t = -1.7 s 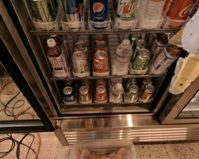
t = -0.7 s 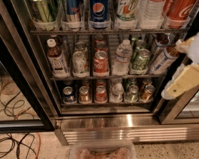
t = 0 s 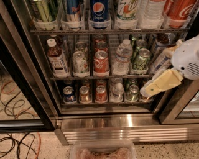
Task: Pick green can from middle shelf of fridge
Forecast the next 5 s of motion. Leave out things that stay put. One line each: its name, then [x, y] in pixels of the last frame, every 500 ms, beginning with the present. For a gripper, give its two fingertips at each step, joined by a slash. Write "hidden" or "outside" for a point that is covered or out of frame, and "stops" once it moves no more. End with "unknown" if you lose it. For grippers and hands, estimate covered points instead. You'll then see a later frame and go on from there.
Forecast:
robot gripper: [141, 93]/[164, 52] [114, 95]/[131, 72] [87, 98]/[98, 91] [86, 94]/[103, 87] [81, 100]/[112, 94] [74, 105]/[119, 101] [72, 100]/[118, 97] [76, 93]/[122, 96] [83, 88]/[128, 96] [89, 91]/[135, 99] [98, 102]/[146, 105]

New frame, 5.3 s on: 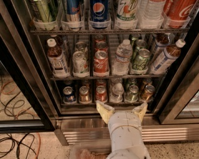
robot gripper: [97, 101]/[146, 103] [95, 102]/[143, 102] [92, 100]/[139, 98] [96, 93]/[145, 91] [98, 89]/[149, 88] [103, 85]/[153, 86] [113, 75]/[160, 80] [115, 75]/[162, 79] [119, 66]/[163, 71] [121, 66]/[161, 70] [126, 63]/[155, 66]

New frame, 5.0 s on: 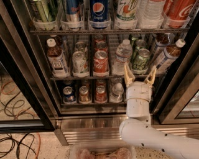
clear water bottle: [123, 58] [123, 58] [123, 58] [123, 58] [123, 58] [120, 57] [117, 57] [116, 57] [117, 58] [115, 103] hidden
robot gripper: [126, 63]/[155, 66] [131, 63]/[150, 64] [128, 62]/[152, 65] [128, 62]/[150, 64] [131, 61]/[150, 63] [129, 57]/[149, 59] [127, 53]/[148, 54] [126, 51]/[148, 53] [128, 52]/[150, 54] [132, 56]/[155, 58] [132, 59]/[156, 61]

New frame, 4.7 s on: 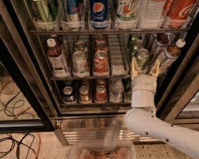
green can: [141, 60] [141, 60] [141, 60] [140, 60] [140, 60] [139, 60] [139, 60] [140, 59] [141, 56] [142, 53] [153, 56]
green can: [134, 43] [134, 43] [134, 43] [134, 43] [134, 43] [134, 43] [134, 43] [134, 44] [135, 46] [136, 48] [136, 50]
robot gripper: [134, 57]/[158, 60] [131, 60]/[155, 61] [128, 59]/[152, 61] [126, 57]/[150, 58] [126, 54]/[150, 56] [131, 54]/[149, 55] [131, 54]/[149, 55] [132, 52]/[150, 54] [132, 49]/[152, 50] [133, 45]/[154, 46] [143, 48]/[165, 47]

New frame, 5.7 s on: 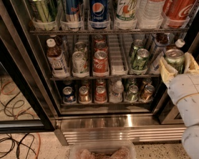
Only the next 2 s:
green can: [173, 65] [166, 69] [159, 72] [152, 76] [148, 82]
robot gripper: [162, 58]/[187, 53] [155, 62]/[179, 56] [149, 66]/[171, 59] [143, 71]/[163, 62] [138, 78]/[157, 66]

